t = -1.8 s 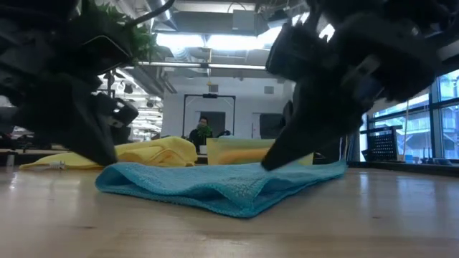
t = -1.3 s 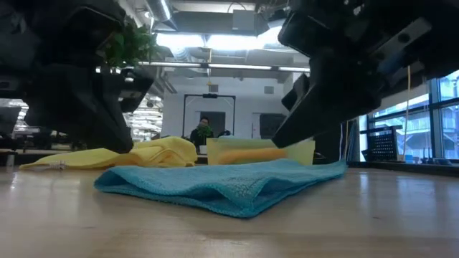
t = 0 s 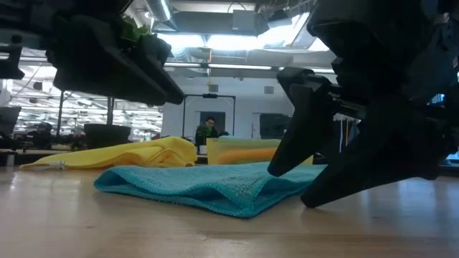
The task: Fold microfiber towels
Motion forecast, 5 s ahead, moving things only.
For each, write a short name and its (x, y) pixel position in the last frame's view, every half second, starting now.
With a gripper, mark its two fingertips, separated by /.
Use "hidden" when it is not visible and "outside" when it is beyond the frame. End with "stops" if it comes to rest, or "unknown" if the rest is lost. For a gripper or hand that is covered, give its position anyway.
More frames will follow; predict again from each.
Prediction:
blue microfiber towel: (222, 183) (221, 181) (220, 180) (218, 181) (217, 174) (219, 160) (219, 151) (220, 152) (221, 153) (224, 150) (230, 145)
robot's left gripper: (179, 102)/(163, 104) (181, 124)/(164, 128) (185, 158)/(171, 166) (152, 151)/(130, 161) (110, 172)/(82, 187) (100, 146)/(68, 163) (121, 115)/(95, 129) (108, 16)/(106, 16) (67, 56)/(65, 55) (99, 134)/(28, 155) (117, 154)/(61, 192)
robot's right gripper: (300, 202)/(270, 175) (273, 198)/(254, 171) (257, 182)/(247, 157) (264, 190)/(252, 172) (259, 182)/(258, 181) (249, 151)/(249, 151) (243, 132)/(243, 133) (247, 137)/(246, 137) (247, 137)/(246, 137) (246, 136)/(245, 136) (242, 108)/(241, 109)

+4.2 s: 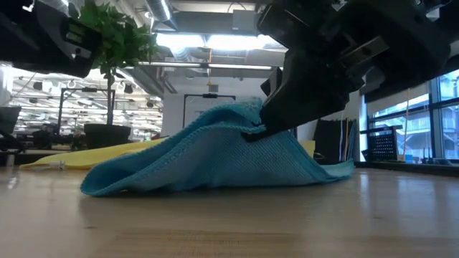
blue microfiber towel: (221, 153) (227, 148) (232, 144) (235, 142) (235, 143) (238, 151) (242, 159) (247, 168) (253, 178) (255, 180) (248, 175)
robot's left gripper: (61, 66)/(33, 59) (121, 145)/(64, 182) (128, 156)/(75, 197) (135, 171)/(81, 219) (138, 172)/(88, 218) (130, 186)/(94, 217) (118, 210)/(117, 211) (140, 173)/(140, 173) (154, 177)/(153, 177) stops
robot's right gripper: (247, 136)/(246, 137) (246, 134)/(245, 134) (239, 106)/(239, 106) (239, 109)/(239, 110) (239, 109)/(239, 110) (240, 110)/(240, 110) (251, 125)/(251, 125) (305, 160)/(296, 159) (365, 181)/(307, 143) (325, 206)/(280, 145) (291, 203)/(258, 144)

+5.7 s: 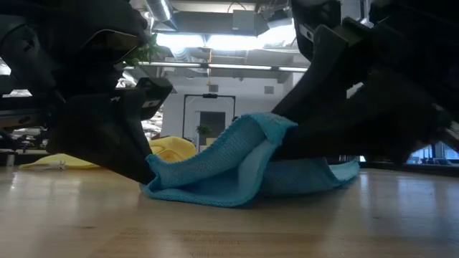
blue microfiber towel: (251, 168) (255, 166) (267, 140) (267, 145) (268, 150) (268, 150) (268, 150) (268, 142) (268, 140) (267, 142) (269, 130)
robot's left gripper: (152, 181)/(151, 181) (157, 177)/(132, 194) (160, 162)/(137, 184) (172, 130)/(155, 152) (189, 138)/(172, 166) (179, 148)/(158, 180) (185, 161)/(162, 193) (194, 161)/(174, 191) (198, 154)/(182, 181) (188, 154)/(186, 158) (170, 97)/(170, 97)
robot's right gripper: (275, 181)/(265, 165) (265, 142)/(265, 142) (270, 95)/(270, 95) (267, 111)/(267, 111) (264, 114)/(264, 113) (264, 114)/(264, 114) (263, 114)/(263, 114) (263, 94)/(263, 94) (262, 93)/(262, 93) (263, 95)/(263, 95) (321, 95)/(321, 95)

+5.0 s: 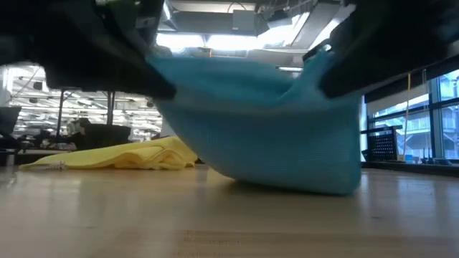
blue microfiber towel: (269, 130) (380, 211) (338, 168) (339, 163) (341, 158) (342, 153) (341, 153) (341, 153) (342, 152) (347, 153) (347, 155)
robot's left gripper: (170, 97)/(170, 97) (116, 49)/(115, 49) (166, 88)/(166, 88) (201, 148)/(181, 151) (188, 124)/(165, 91) (218, 167)/(196, 127) (220, 202)/(211, 183) (224, 192)/(200, 171) (219, 176)/(203, 158) (247, 183)/(238, 158) (234, 192)/(226, 174)
robot's right gripper: (321, 95)/(321, 95) outside (330, 108)/(330, 108) (319, 89)/(319, 89) (320, 91)/(320, 91) (317, 92)/(317, 92) (317, 92)/(317, 92) (318, 92)/(318, 93) (318, 93)/(318, 93) (320, 93)/(320, 93) (323, 93)/(323, 93)

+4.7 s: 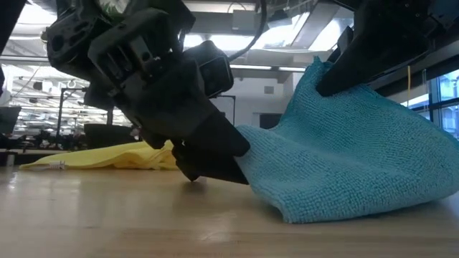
blue microfiber towel: (349, 154) (346, 155) (343, 155) (340, 153) (336, 151) (338, 150) (342, 149) (348, 153) (343, 148) (328, 137) (315, 120)
robot's left gripper: (243, 192)/(235, 170) (232, 185)/(223, 167) (247, 156)/(235, 131) (253, 157)/(244, 133) (250, 166)/(239, 144) (251, 174)/(243, 159) (255, 145)/(255, 145) (264, 147)/(264, 147) (262, 150)/(262, 150) (235, 105)/(235, 105) (172, 31)/(172, 31)
robot's right gripper: (320, 93)/(320, 93) (323, 93)/(323, 93) (323, 92)/(323, 93) (319, 86)/(319, 86) (319, 86)/(319, 86) (317, 83)/(317, 83) (323, 83)/(323, 84) (331, 79)/(321, 92) (322, 80)/(315, 89) (357, 60)/(356, 61) (406, 77)/(405, 78)

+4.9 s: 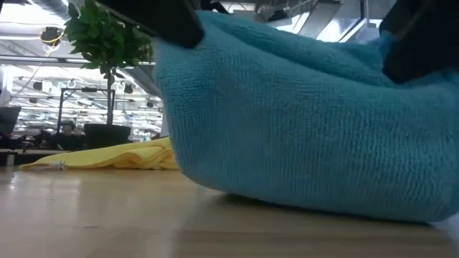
blue microfiber towel: (312, 126) (326, 97) (351, 143) (355, 162) (345, 169) (334, 168) (323, 168) (317, 170) (314, 175) stops
robot's left gripper: (185, 41)/(185, 41) (185, 12)/(185, 12) (250, 47)/(250, 47) (263, 115)/(263, 115) (253, 148)/(253, 148) (249, 158)/(249, 158) (246, 154)/(246, 154) (245, 154)/(245, 154) (237, 135)/(236, 139) (253, 129)/(249, 130) (261, 125)/(261, 124)
robot's right gripper: (408, 79)/(407, 80) outside outside (388, 121)/(388, 121) (357, 158)/(357, 158) (341, 171)/(341, 171) (331, 141)/(331, 141) (324, 148)/(326, 148) (323, 128)/(329, 125) (328, 101)/(331, 100) (311, 127)/(311, 127)

